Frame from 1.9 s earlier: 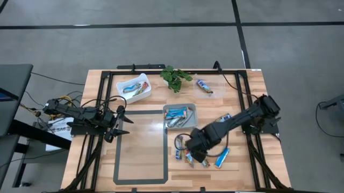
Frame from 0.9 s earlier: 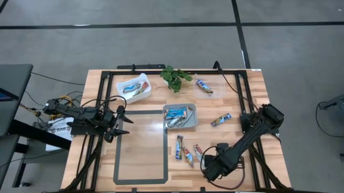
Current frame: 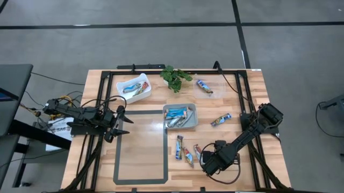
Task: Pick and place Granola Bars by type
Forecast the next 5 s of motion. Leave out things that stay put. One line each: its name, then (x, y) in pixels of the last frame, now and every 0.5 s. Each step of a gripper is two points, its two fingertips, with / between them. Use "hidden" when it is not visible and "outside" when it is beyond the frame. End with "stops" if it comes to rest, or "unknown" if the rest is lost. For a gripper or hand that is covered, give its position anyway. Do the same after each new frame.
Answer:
blue granola bar: hidden hidden hidden (200, 117) hidden hidden (182, 120) stops
robot's right gripper: (216, 158)/(224, 159) (218, 158)/(221, 158) (210, 142)/(213, 142) (193, 117)/(196, 116) (180, 119)/(180, 117) (189, 117)/(188, 115) (186, 118)/(185, 114) (188, 122)/(189, 114) (194, 141)/(199, 133) (197, 158)/(202, 151) (199, 158)/(204, 152)

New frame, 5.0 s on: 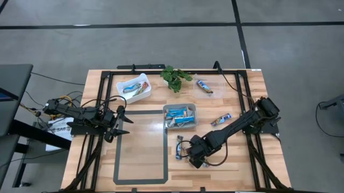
red and blue granola bar: (202, 156) (202, 156) (202, 155) (202, 154) (182, 142) (167, 130) (151, 117) (141, 110) (139, 107) (139, 107) (136, 101)
robot's left gripper: (133, 124)/(130, 132) (133, 124)/(130, 132) (133, 124)/(130, 132) (133, 124)/(130, 132) (133, 124)/(130, 132) (133, 121)/(129, 127) (133, 114)/(130, 116) (140, 114)/(137, 118) (142, 111)/(140, 115) (143, 113)/(142, 115) (143, 111)/(143, 111)
robot's right gripper: (199, 158)/(204, 152) (197, 158)/(202, 152) (198, 157)/(203, 151) (198, 153)/(199, 151) (179, 143)/(180, 142) (161, 126)/(162, 125) (149, 112)/(150, 112) (136, 108)/(136, 107) (135, 105)/(136, 104) stops

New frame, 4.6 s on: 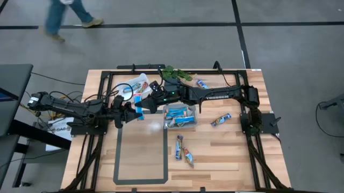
red and blue granola bar: (139, 107) (136, 99) (133, 92) (130, 85) hidden hidden hidden (135, 87) stops
robot's left gripper: (143, 113)/(142, 114) (144, 109)/(143, 110) (137, 90)/(138, 91) (131, 88)/(131, 89) (129, 89)/(131, 91) (135, 87)/(139, 91) (147, 91)/(146, 96) (148, 108)/(144, 113) stops
robot's right gripper: (135, 105)/(136, 104) (137, 105)/(139, 102) (146, 102)/(151, 98) (148, 107)/(152, 103) (147, 111)/(152, 106) (149, 117)/(154, 112) (171, 140)/(176, 134) (184, 156)/(192, 152) (186, 156)/(194, 152) (184, 159)/(191, 155) (188, 158)/(193, 154)

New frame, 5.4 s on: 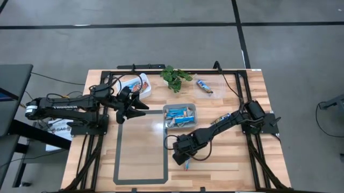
red and blue granola bar: (187, 159) hidden hidden (148, 119) (147, 118) (147, 116) (142, 104) (134, 88) stops
robot's left gripper: (149, 108)/(146, 113) (149, 112)/(147, 117) (149, 113)/(147, 117) (148, 107)/(149, 111) (149, 108)/(148, 113) (149, 110)/(149, 111) (148, 106)/(148, 107) (135, 81)/(135, 81) (128, 81)/(130, 82) (134, 88)/(137, 92) (127, 96)/(128, 100)
robot's right gripper: (184, 158)/(186, 156) (168, 152)/(169, 151) (150, 123)/(151, 122) (147, 116)/(148, 116) (145, 114)/(146, 113) (145, 113)/(146, 112) (150, 112)/(154, 109) (153, 113)/(160, 109) (153, 113)/(160, 109) (157, 119)/(163, 114) (171, 130)/(177, 123)

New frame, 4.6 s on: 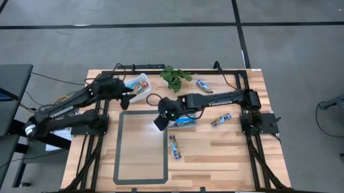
dark blue granola bar: (175, 147) (175, 147) (175, 147) (175, 147) (175, 147) (175, 147) (175, 147) (175, 147) (174, 145) (167, 140) hidden
robot's left gripper: (134, 90)/(137, 94) (125, 96)/(126, 100) (126, 98)/(127, 101) (130, 98)/(131, 102) (130, 96)/(132, 99) stops
robot's right gripper: (159, 121)/(165, 116) (172, 132)/(179, 125) (173, 133)/(179, 127) (173, 133)/(179, 126) (175, 132)/(181, 125) (176, 143)/(184, 138) (173, 147)/(180, 142) (172, 150)/(178, 146) (173, 146)/(175, 144) (162, 144)/(162, 144) (163, 109)/(163, 109)

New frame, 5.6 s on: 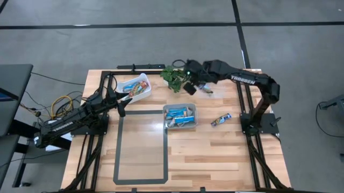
dark blue granola bar: (199, 86) (206, 87) (206, 89) stops
dark blue granola bar: (221, 120) (221, 120) (221, 120) (221, 120) (221, 120) (221, 120) (221, 120) (221, 120) hidden (206, 98) (206, 93)
robot's right gripper: (193, 79)/(194, 78) (205, 82)/(205, 81) (206, 85)/(209, 81) (207, 103)/(207, 96) (221, 117)/(220, 110) (219, 126)/(217, 119) (219, 126)/(217, 120) (216, 123)/(215, 121) (207, 120)/(207, 118) (196, 96)/(197, 94) (206, 78)/(207, 77)

